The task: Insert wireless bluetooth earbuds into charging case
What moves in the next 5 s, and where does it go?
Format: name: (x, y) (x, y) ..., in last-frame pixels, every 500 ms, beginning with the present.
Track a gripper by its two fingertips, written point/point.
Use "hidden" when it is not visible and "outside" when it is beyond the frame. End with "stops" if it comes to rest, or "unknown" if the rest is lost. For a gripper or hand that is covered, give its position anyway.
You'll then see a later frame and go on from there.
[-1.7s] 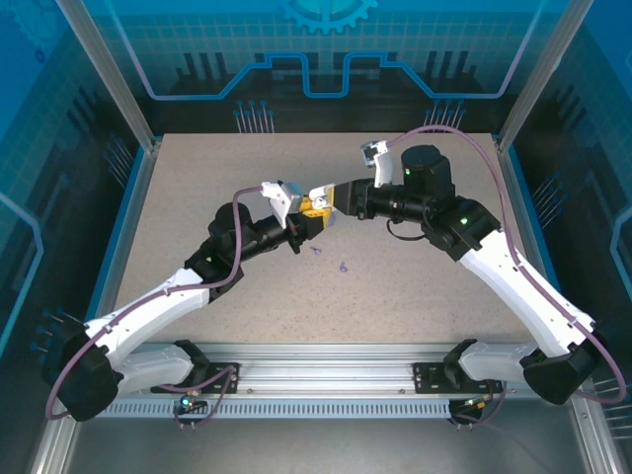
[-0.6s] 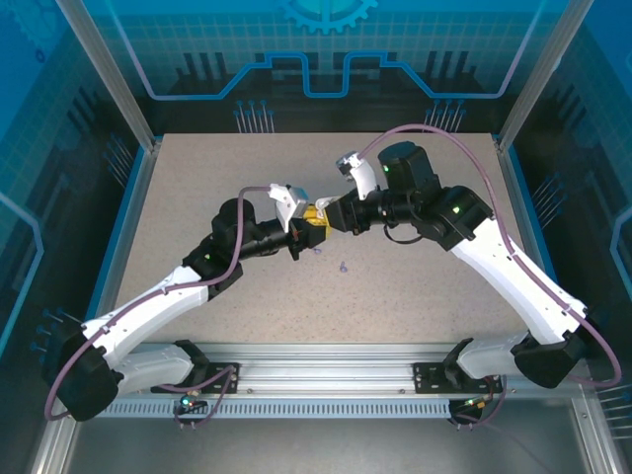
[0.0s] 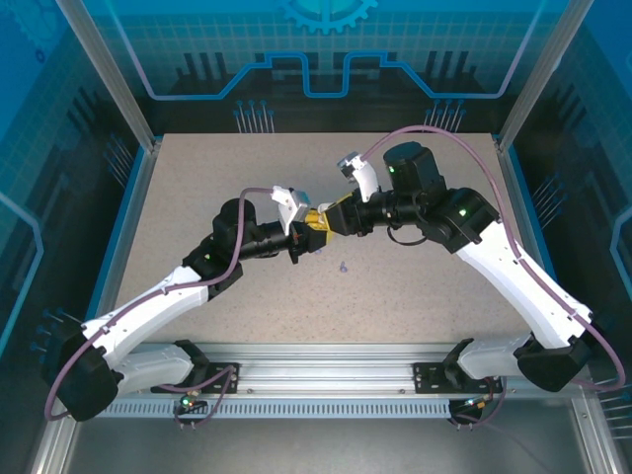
white charging case: (331, 214) (331, 216) (332, 216) (333, 216) (335, 219) (338, 228) (341, 235) (333, 222) (298, 212) hidden hidden
robot's left gripper: (332, 218)/(335, 225) (332, 219)/(335, 225) (333, 218)/(336, 225) (334, 220)/(337, 227) (335, 220)/(338, 227) (338, 233)/(340, 240) (339, 236)/(340, 243) (342, 230)/(344, 237) (297, 212)/(302, 213) (281, 240)/(287, 238) (272, 239)/(286, 234)
robot's right gripper: (323, 212)/(331, 207) (330, 207)/(343, 199) (328, 214)/(342, 205) (320, 220)/(334, 210) (327, 215)/(342, 204) (368, 196)/(384, 193) (350, 212)/(363, 209) (352, 208)/(367, 205) (381, 205)/(400, 204) stops

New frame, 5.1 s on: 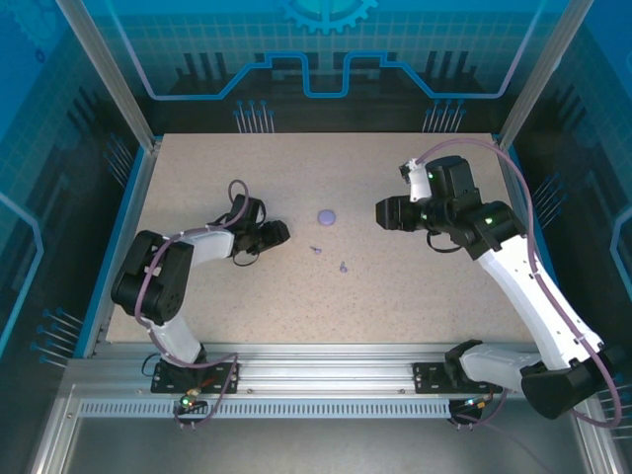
robot's left gripper: (269, 239)/(285, 233) (252, 224)/(274, 220) (278, 225)/(296, 217) (309, 232)/(317, 227) (320, 226)/(322, 225) (318, 229)/(321, 227) (315, 229)/(322, 224) (316, 228)/(326, 220) (318, 229)/(329, 221) stops
robot's right gripper: (380, 207)/(399, 206) (358, 216)/(376, 215) (330, 211)/(343, 211) (327, 200)/(333, 201) (325, 205)/(331, 206) (329, 215)/(335, 216) (334, 215)/(342, 216) (334, 215)/(343, 216) (334, 218)/(340, 219) (335, 222)/(340, 223) (335, 225)/(340, 226)

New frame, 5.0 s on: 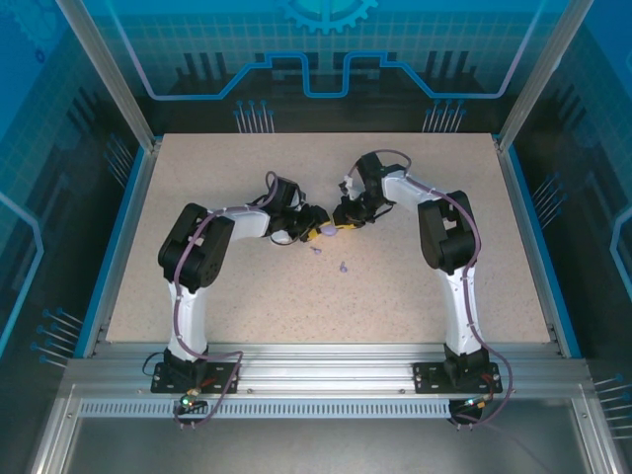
round purple charging case: (329, 228) (330, 227) (331, 226) (334, 217) (337, 194) (339, 203) (340, 208) (341, 208) (342, 205) stops
robot's left gripper: (322, 229)/(331, 221) (325, 227)/(333, 221) (330, 225)/(335, 221) (332, 213)/(337, 212) (337, 190)/(340, 193) (342, 201)/(342, 207) stops
robot's right gripper: (335, 225)/(340, 226) (336, 224)/(340, 226) (336, 223)/(341, 225) (353, 205)/(362, 207) (378, 183)/(387, 182) (358, 214)/(361, 205) (344, 217)/(347, 209) (344, 215)/(345, 212) (347, 211)/(348, 208) (351, 207)/(352, 204) (351, 206)/(352, 203)

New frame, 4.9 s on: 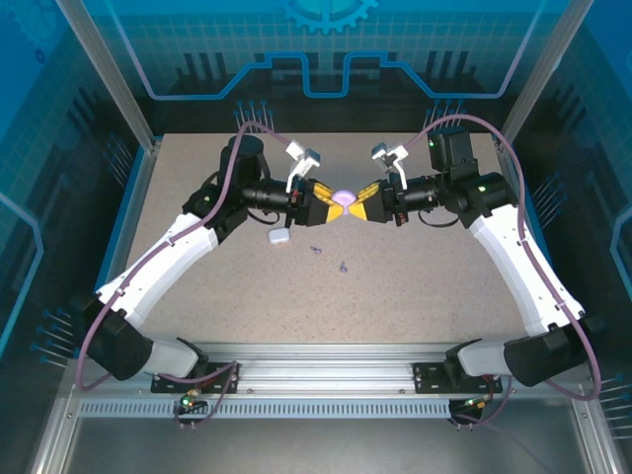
round purple charging case: (344, 202) (343, 202) (343, 202) (343, 202) (342, 208) (341, 213) (341, 217) (341, 220) (342, 222) (340, 226) (324, 232)
robot's left gripper: (342, 202)/(343, 210) (342, 205)/(342, 208) (342, 205)/(343, 209) (342, 204)/(343, 210) (341, 205)/(342, 210) (342, 214)/(341, 220) (339, 217)/(339, 223) (340, 220)/(340, 226) (339, 225)/(339, 231) (341, 229)/(340, 235) (321, 234)/(322, 240)
robot's right gripper: (351, 205)/(352, 203) (352, 206)/(353, 203) (350, 207)/(351, 204) (350, 205)/(351, 203) (348, 206)/(350, 203) (350, 215)/(354, 204) (351, 213)/(356, 201) (346, 214)/(352, 202) (348, 205)/(357, 193) (373, 182)/(390, 174) (376, 224)/(392, 224)

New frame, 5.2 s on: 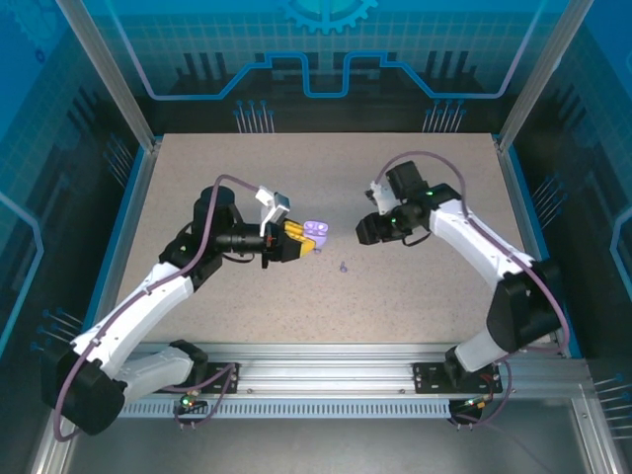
robot's right gripper: (362, 235)/(377, 233) (338, 263)/(351, 260) (328, 274)/(336, 271) (335, 276)/(342, 274) (344, 270)/(353, 267) (339, 263)/(349, 260) (337, 250)/(349, 247) (344, 253)/(357, 252) (339, 262)/(352, 263) (336, 260)/(344, 260) (334, 260)/(344, 258)

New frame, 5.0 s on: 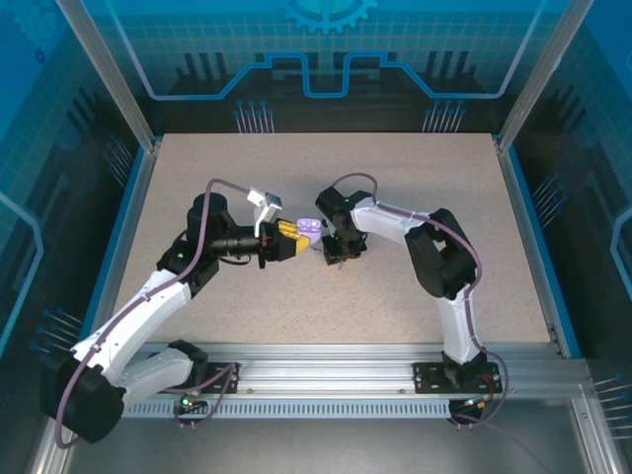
round purple charging case: (308, 232) (308, 232) (309, 232) (310, 233) (316, 236) (321, 238) (326, 238) (330, 238) (335, 237) stops
robot's left gripper: (306, 233)/(308, 238) (306, 233)/(308, 238) (307, 233)/(308, 238) (307, 233)/(309, 238) (310, 233)/(312, 237) (318, 240)/(321, 243) (328, 248)/(331, 251) (334, 241)/(336, 244) stops
robot's right gripper: (334, 260)/(344, 258) (333, 262)/(342, 260) (336, 261)/(341, 260) (343, 263)/(347, 262) (355, 253)/(359, 253) (360, 238)/(364, 238) (355, 220)/(359, 221) (340, 218)/(343, 218) stops

